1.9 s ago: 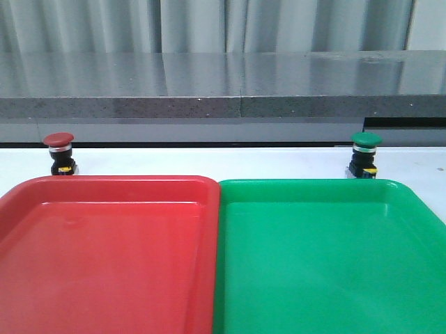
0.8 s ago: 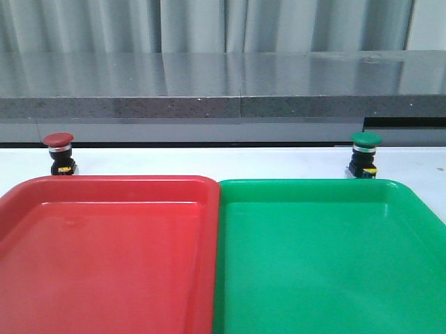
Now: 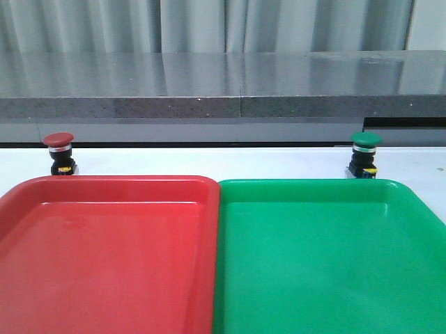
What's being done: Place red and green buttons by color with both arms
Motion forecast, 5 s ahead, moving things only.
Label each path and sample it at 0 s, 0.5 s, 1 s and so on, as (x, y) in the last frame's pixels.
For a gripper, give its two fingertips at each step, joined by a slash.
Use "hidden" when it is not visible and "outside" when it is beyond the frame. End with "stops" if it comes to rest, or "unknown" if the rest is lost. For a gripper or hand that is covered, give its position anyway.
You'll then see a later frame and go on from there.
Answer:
red push button: (62, 159) (62, 159) (62, 159) (62, 159) (62, 159) (62, 159) (62, 159) (63, 159) (66, 129) (75, 116) (84, 132)
robot's left gripper: outside outside outside outside (17, 78)/(58, 72) (48, 129)/(84, 124) (58, 150)/(92, 145) (64, 148)/(87, 145) (69, 124)/(89, 121) (66, 89)/(88, 85) (94, 123)/(119, 120)

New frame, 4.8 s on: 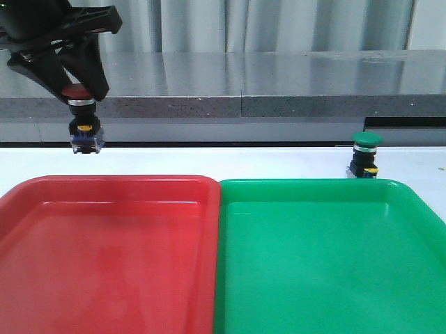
red push button: (84, 118) (83, 153) (83, 187) (83, 222) stops
robot's left gripper: (84, 102)/(107, 99) (99, 186)/(126, 184) (96, 203)/(124, 202) (88, 203)/(133, 200) (63, 192)/(108, 188) (43, 86)/(74, 79) outside outside outside outside outside

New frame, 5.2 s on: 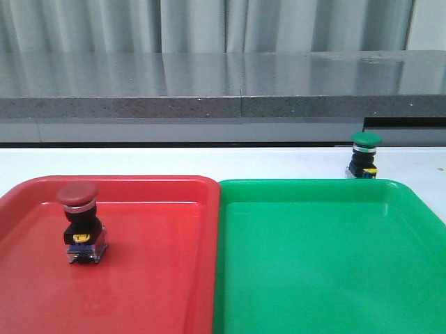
green push button: (364, 159) (364, 159) (364, 159) (364, 159) (364, 159) (364, 159) (364, 159) (364, 159) (364, 159) (363, 158) (339, 146)
robot's right gripper: outside outside outside outside outside (381, 89)/(434, 95) (345, 130)/(390, 133) (341, 151)/(377, 153) (345, 151)/(372, 153) (346, 151)/(372, 153) (342, 98)/(367, 101)

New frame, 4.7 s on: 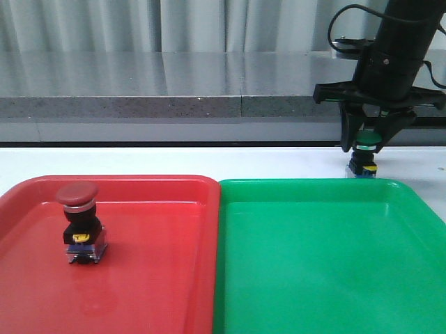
green push button: (363, 157) (323, 139) (282, 121) (277, 208) (279, 218) stops
robot's right gripper: (346, 149)/(371, 151) (333, 78)/(359, 82) (261, 107)/(290, 110) (256, 201)/(289, 202) (257, 205)/(292, 207) (251, 192)/(299, 194) (297, 91)/(305, 92) (424, 58)/(424, 58) outside outside outside

